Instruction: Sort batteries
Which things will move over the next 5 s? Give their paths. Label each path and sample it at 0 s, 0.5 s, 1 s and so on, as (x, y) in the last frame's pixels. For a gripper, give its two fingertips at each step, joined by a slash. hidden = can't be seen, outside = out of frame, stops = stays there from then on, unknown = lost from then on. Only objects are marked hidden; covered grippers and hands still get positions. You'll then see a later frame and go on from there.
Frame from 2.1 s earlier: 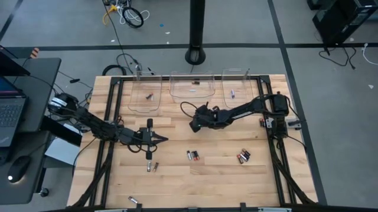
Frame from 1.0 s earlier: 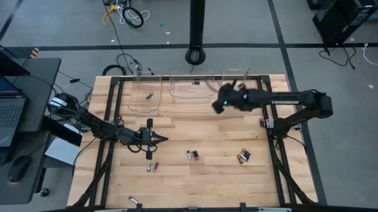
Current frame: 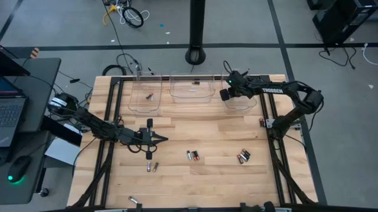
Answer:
robot's right gripper: (231, 93)/(233, 92) (230, 91)/(232, 91) (230, 91)/(232, 90) (235, 108)/(235, 108) (240, 143)/(240, 142) (245, 152)/(248, 148) (245, 154)/(248, 151) (248, 152)/(251, 149) (249, 152)/(250, 150) (243, 150)/(244, 148) (220, 122)/(221, 120)

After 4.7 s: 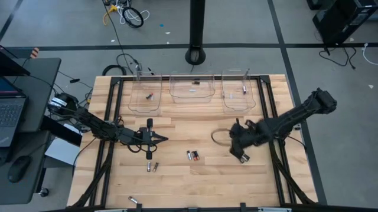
robot's right gripper: (234, 140)/(235, 139) (208, 109)/(209, 107) (192, 87)/(193, 85) (198, 87)/(199, 85) (197, 88)/(198, 87) (196, 88)/(196, 86) (191, 92)/(191, 90) (194, 91)/(195, 90) (193, 89)/(195, 89) (192, 87)/(194, 87) (191, 92)/(193, 91)

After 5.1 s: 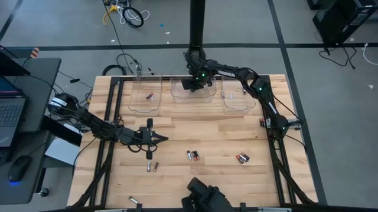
robot's left gripper: (169, 139)/(169, 139) (169, 139)/(169, 139) (169, 139)/(169, 139) (172, 141)/(172, 142) (174, 146)/(174, 146) (175, 135)/(175, 136) (179, 143)/(179, 143) (184, 147)/(183, 148) (190, 151)/(186, 155) stops
robot's right gripper: (191, 91)/(193, 91) (191, 91)/(194, 91) (192, 82)/(193, 81) (194, 82)/(194, 81) (197, 101)/(197, 101) (205, 118)/(205, 118) (204, 121)/(204, 121) stops

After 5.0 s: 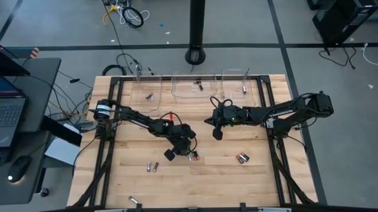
silver battery: (190, 157) (190, 158) (189, 156) (189, 147) (194, 138) (199, 131) (201, 129) (201, 128) (201, 129) (201, 128) (203, 121)
robot's left gripper: (191, 151)/(187, 155) (189, 155)/(187, 157) (187, 154)/(186, 155) (185, 147)/(184, 148) (192, 133)/(192, 134) (196, 128)/(195, 130) (197, 127)/(197, 129) (198, 127)/(198, 128) (198, 127)/(198, 128) (198, 127)/(198, 129) (199, 124)/(199, 128)
robot's right gripper: (204, 122)/(204, 121) (204, 122)/(204, 121) (204, 122)/(204, 122) (203, 124)/(203, 123) (201, 129)/(201, 127) (201, 135)/(202, 127) (202, 132)/(203, 127) (203, 131)/(203, 128) (202, 132)/(203, 127) (202, 130)/(202, 128) (201, 128)/(202, 125)

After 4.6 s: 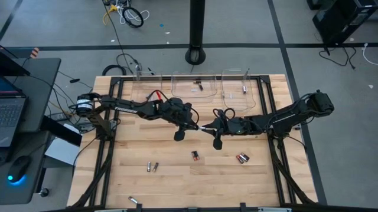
silver battery: (201, 128) (203, 120) (204, 112) hidden hidden hidden hidden (231, 90) stops
robot's left gripper: (198, 127)/(198, 129) (200, 123)/(199, 127) (195, 117)/(195, 121) (178, 113)/(178, 118) (175, 113)/(176, 117) stops
robot's right gripper: (202, 130)/(202, 128) (201, 127)/(201, 124) (206, 114)/(207, 112) (229, 85)/(230, 84) (232, 89)/(233, 88) (231, 92)/(233, 90) (233, 91)/(236, 88) (239, 96)/(240, 95) (254, 120)/(254, 120) (248, 125)/(248, 125) (245, 134)/(246, 133)

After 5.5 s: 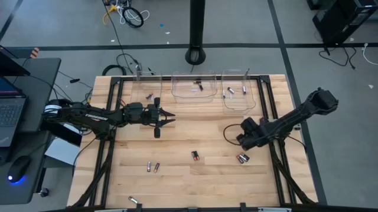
silver battery: (231, 90) (231, 90) (231, 90) (231, 90) (231, 90) (230, 89) (229, 88) (230, 86) (234, 84) stops
robot's right gripper: (248, 128)/(248, 128) (251, 129)/(251, 129) (262, 116)/(262, 116) (264, 113)/(264, 113) (251, 115)/(251, 115) (244, 111)/(244, 111) (242, 110)/(242, 110) (253, 124)/(253, 124) (257, 127)/(257, 127) (259, 123)/(259, 123) (263, 122)/(263, 122)

